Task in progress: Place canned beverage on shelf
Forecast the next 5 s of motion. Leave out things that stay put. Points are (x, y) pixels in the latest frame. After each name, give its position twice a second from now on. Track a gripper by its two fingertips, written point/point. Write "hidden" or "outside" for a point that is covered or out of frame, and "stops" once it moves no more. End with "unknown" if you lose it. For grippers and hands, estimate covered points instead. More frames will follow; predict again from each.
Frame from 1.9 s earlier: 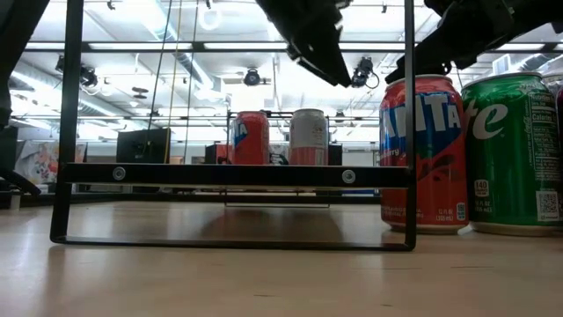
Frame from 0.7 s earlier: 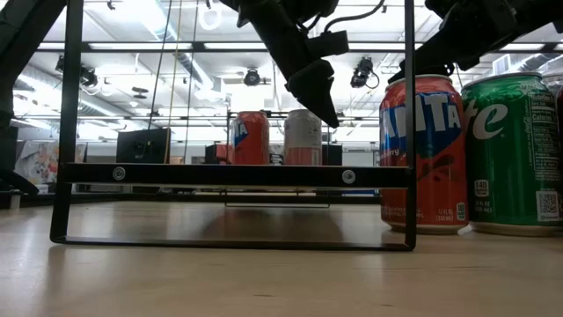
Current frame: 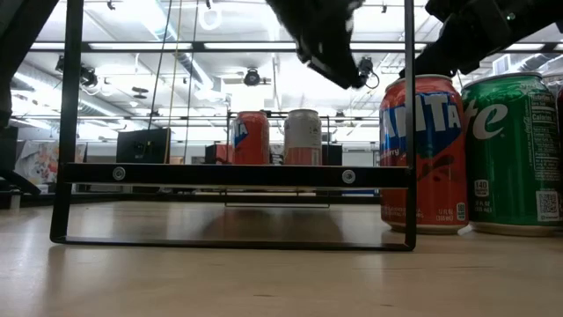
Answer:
robot's left gripper: (348, 88)/(360, 89) (341, 76)/(355, 59) (333, 79)/(339, 77) (334, 85)/(338, 88) (323, 85)/(328, 88) (322, 79)/(327, 80) (331, 76)/(338, 72) (340, 92)/(348, 91) (329, 70)/(338, 63) (322, 74)/(330, 67) (321, 74)/(328, 67)
robot's right gripper: (399, 76)/(391, 88) (402, 78)/(393, 95) (456, 84)/(441, 100) (559, 85)/(525, 102) outside/(552, 130) (493, 143)/(480, 131) (488, 146)/(465, 139) (473, 145)/(446, 139) (431, 139)/(416, 139) (408, 146)/(403, 146) (411, 170)/(405, 169)

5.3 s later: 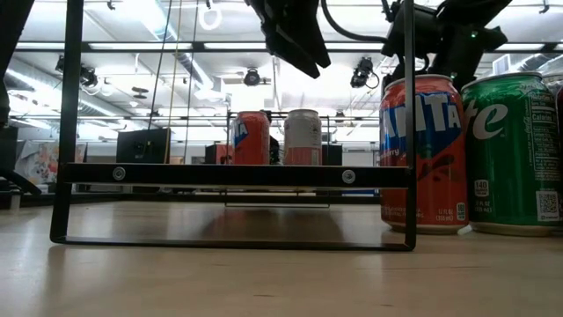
light green can: hidden (392, 137) (362, 107) (336, 108) (322, 117) (315, 123) (312, 132) stops
robot's left gripper: (319, 76)/(327, 67) (315, 46)/(322, 33) (300, 56)/(305, 50) (266, 57)/(271, 44) (261, 67)/(267, 52) (261, 67)/(267, 51) (264, 67)/(269, 48) (267, 62)/(272, 43) (289, 69)/(297, 51) (327, 81)/(337, 68) (320, 109)/(327, 99)
robot's right gripper: (410, 169)/(404, 168) (389, 127)/(384, 133) (363, 89)/(359, 103) (327, 98)/(327, 108) (320, 112)/(318, 122) (312, 122)/(310, 130) (305, 116)/(303, 125) (297, 74)/(296, 85) (346, 50)/(343, 63) (395, 71)/(390, 80) (400, 69)/(396, 78)

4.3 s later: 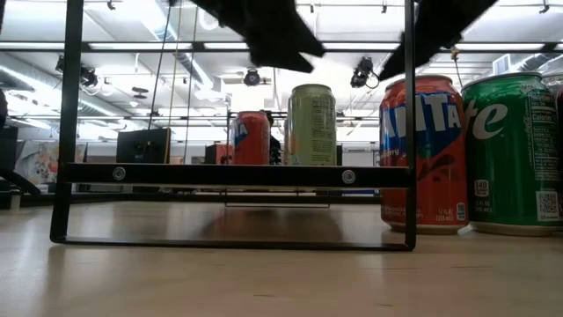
light green can: (312, 132) (311, 132) (310, 132) (300, 126) (278, 111) (249, 113) (236, 125) (238, 133) (242, 138) stops
robot's left gripper: (314, 70)/(325, 55) (323, 102)/(331, 91) (317, 114)/(323, 106) (309, 112)/(314, 104) (286, 86)/(291, 77) (261, 92)/(265, 86) (239, 104)/(247, 97) (244, 110)/(252, 103) (248, 118)/(257, 114) (250, 111)/(260, 106) (262, 73)/(270, 65)
robot's right gripper: (383, 69)/(378, 79) (400, 63)/(395, 74) (397, 67)/(393, 76) (398, 67)/(393, 77) (401, 65)/(396, 76) (403, 63)/(397, 75) (401, 60)/(395, 72) stops

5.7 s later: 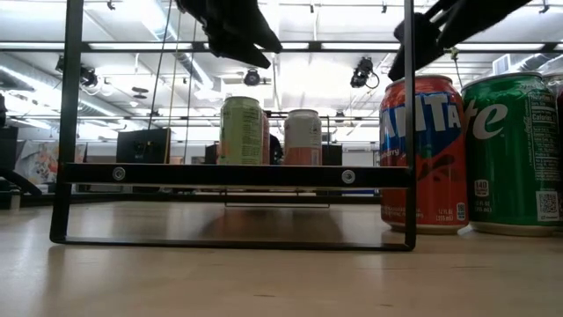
red Fanta can: (424, 155) (424, 155) (401, 135) (378, 116) (329, 115) (311, 135) (311, 137) (311, 137) (311, 137) (311, 137) (303, 137)
robot's right gripper: (438, 48)/(391, 80) (443, 101)/(387, 116) (412, 119)/(381, 128) (389, 92)/(377, 103) (331, 86)/(332, 97) (312, 109)/(318, 116) (308, 107)/(316, 117) (319, 82)/(327, 93) (347, 129)/(355, 131) (335, 132)/(347, 136) (324, 119)/(336, 128)

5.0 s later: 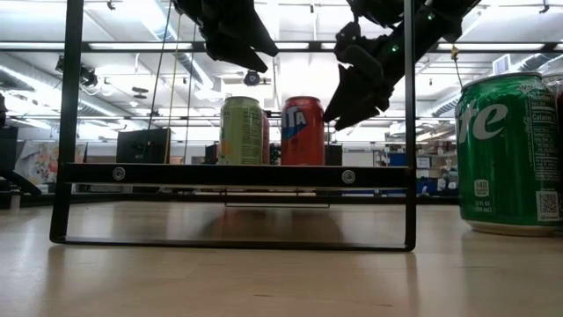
slim blue and silver can: (561, 150) (561, 150) (561, 150) (560, 150) (558, 150) (556, 150) (550, 149) hidden (435, 139) (425, 153) (413, 170)
robot's left gripper: (267, 70)/(277, 54) (267, 70)/(276, 55) (275, 64)/(282, 38) (312, 48)/(322, 9) (330, 51)/(342, 25) (324, 61)/(336, 39) (325, 60)/(336, 39) (324, 61)/(335, 39) (349, 68)/(352, 37) (369, 64)/(381, 28) (385, 78)/(408, 47)
robot's right gripper: (324, 119)/(336, 128) (339, 112)/(342, 127) (404, 101)/(388, 112) (465, 69)/(440, 89) outside/(507, 79) outside/(515, 101) outside/(521, 102) (526, 97)/(486, 105) (457, 93)/(429, 99) (447, 82)/(419, 90) (434, 62)/(410, 72)

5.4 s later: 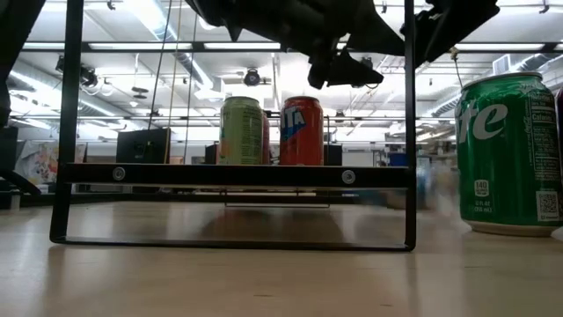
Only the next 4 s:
slim blue and silver can: (404, 183) (398, 188) (392, 192) (391, 190) (395, 179) (396, 158) (395, 123) (397, 94) (396, 76)
robot's left gripper: (384, 78)/(409, 51) (373, 75)/(395, 50) (313, 81)/(323, 77) (263, 69)/(269, 68) (261, 68)/(268, 65) (277, 56)/(289, 47) (338, 59)/(361, 44) (345, 38)/(374, 17) (358, 39)/(391, 11)
robot's right gripper: (425, 61)/(407, 72) (414, 103)/(409, 112) (389, 155)/(388, 159) (383, 195)/(385, 192) (389, 203)/(388, 201) (383, 156)/(382, 159) (379, 124)/(380, 126) (390, 92)/(399, 82) (383, 72)/(394, 63)

